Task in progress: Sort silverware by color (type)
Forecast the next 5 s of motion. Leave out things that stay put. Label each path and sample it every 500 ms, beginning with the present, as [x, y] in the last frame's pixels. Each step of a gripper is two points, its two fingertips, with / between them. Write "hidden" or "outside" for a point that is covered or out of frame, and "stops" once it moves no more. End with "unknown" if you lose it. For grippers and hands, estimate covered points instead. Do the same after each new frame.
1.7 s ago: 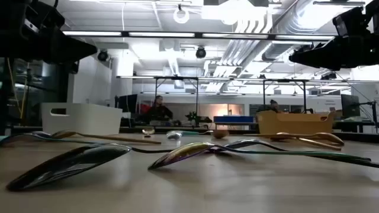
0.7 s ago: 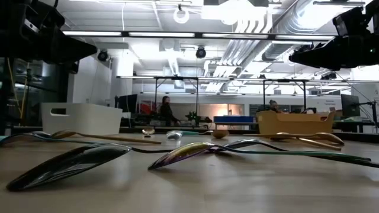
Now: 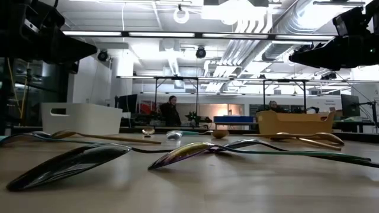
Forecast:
robot's right gripper: [292, 59]/[288, 59] [292, 59]/[288, 59] [292, 59]/[288, 59] [292, 59]/[288, 59] [292, 59]/[288, 59] [292, 59]/[288, 59] [292, 59]/[288, 59] [292, 59]/[288, 59] [292, 53]/[288, 56] [297, 21]/[289, 42] [295, 29]/[289, 50]

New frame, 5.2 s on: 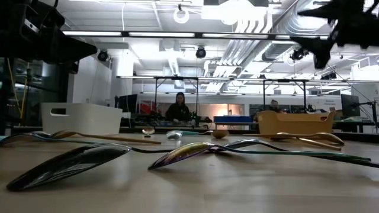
large gold spoon: [300, 137] [300, 137] [300, 137] [300, 137] [304, 138] [298, 127] [271, 90] [249, 49] stops
robot's left gripper: [97, 51]/[97, 51] [97, 51]/[97, 51] [97, 51]/[97, 51] [97, 51]/[97, 51] [97, 51]/[97, 51] [97, 51]/[97, 51] [97, 51]/[97, 51] [97, 51]/[97, 51] [97, 51]/[97, 51] [97, 51]/[97, 51] [98, 37]/[98, 37]
robot's right gripper: [296, 13]/[288, 35] [277, 73]/[272, 78] [281, 125]/[274, 122] [286, 145]/[280, 139] [286, 145]/[284, 143] [285, 142]/[284, 142] [248, 87]/[248, 87] [234, 41]/[234, 41] [234, 40]/[234, 41] [235, 39]/[235, 40] [236, 37]/[235, 38]

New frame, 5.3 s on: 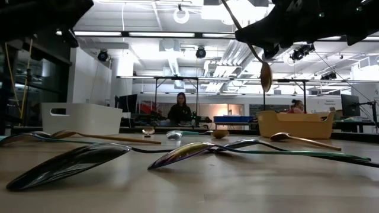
large gold spoon: [250, 47] [246, 43] [259, 57] [283, 79] [305, 100] [307, 111] [310, 116] [317, 120] stops
robot's left gripper: [94, 3]/[94, 2] [120, 21]/[118, 16] [121, 10]/[116, 1] [121, 10]/[116, 1] [120, 9]/outside [120, 9]/[116, 0] [120, 9]/[116, 0] [120, 9]/[116, 0] [120, 10]/[116, 0] [121, 14]/[116, 5] [121, 15]/[117, 7]
robot's right gripper: [235, 35]/[235, 36] [231, 32]/[231, 32] [226, 41]/[226, 41] [268, 82]/[269, 82] [292, 107]/[293, 106] [291, 119]/[292, 118] [298, 119]/[298, 116] [278, 86]/[280, 86] [245, 21]/[244, 28] [240, 35]/[237, 42] [236, 10]/[232, 19]

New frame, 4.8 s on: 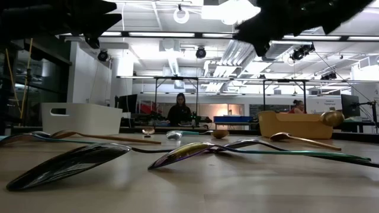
gold spoon: [102, 137] [102, 137] [102, 137] [102, 137] [102, 137] [102, 137] [111, 112] [146, 63] [169, 38] [174, 47] [177, 49]
robot's left gripper: [121, 16]/[117, 7] [122, 16]/[117, 7] [136, 46]/[135, 41] [114, 108]/[109, 106] [95, 138]/[87, 140] [85, 140]/[81, 142] [109, 109]/[109, 109] [164, 41]/[164, 40] [166, 46]/[166, 45] [177, 57]/[177, 57] [180, 58]/[180, 58]
robot's right gripper: [235, 26]/[232, 35] [236, 11]/[232, 19] [237, 20]/[233, 27] [237, 23]/[233, 30] [237, 24]/[233, 31] [237, 24]/[233, 31] [237, 24]/[233, 31] [233, 22]/[229, 30] [200, 28]/[199, 36] [178, 29]/[179, 37] [179, 34]/[180, 40]

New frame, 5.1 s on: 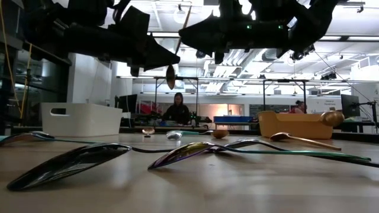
gold spoon: [178, 49] [177, 44] [181, 44] [184, 46] [201, 60] [225, 67] [252, 71] [278, 76] [301, 106] [306, 109] hidden
robot's left gripper: [179, 58]/[179, 58] [177, 56]/[178, 56] [185, 54]/[185, 53] [184, 59]/[185, 58] [169, 55]/[171, 52] [130, 39]/[130, 36] [125, 34]/[124, 31] stops
robot's right gripper: [180, 36]/[182, 42] [183, 32]/[185, 38] [183, 27]/[185, 34] [183, 30]/[183, 31] [194, 44]/[194, 45] [221, 60]/[222, 60] [230, 49]/[230, 49] [267, 72]/[267, 71] [288, 108]/[289, 107] [291, 111]/[292, 110] [295, 110]/[296, 107]

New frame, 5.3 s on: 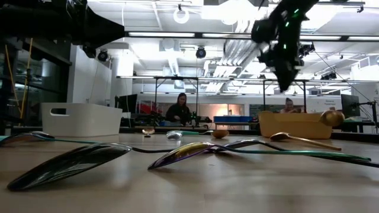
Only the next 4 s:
gold spoon: [303, 140] [303, 140] [303, 140] [303, 140] [303, 140] [303, 140] [303, 140] [262, 120] [210, 56]
robot's right gripper: [279, 91]/[282, 90] [239, 50]/[239, 57] [238, 16]/[236, 24] [237, 19]/[236, 29] [277, 103]/[284, 106] [285, 138]/[294, 138] [284, 144]/[290, 145] [226, 108]/[227, 108] [195, 40]/[195, 40]

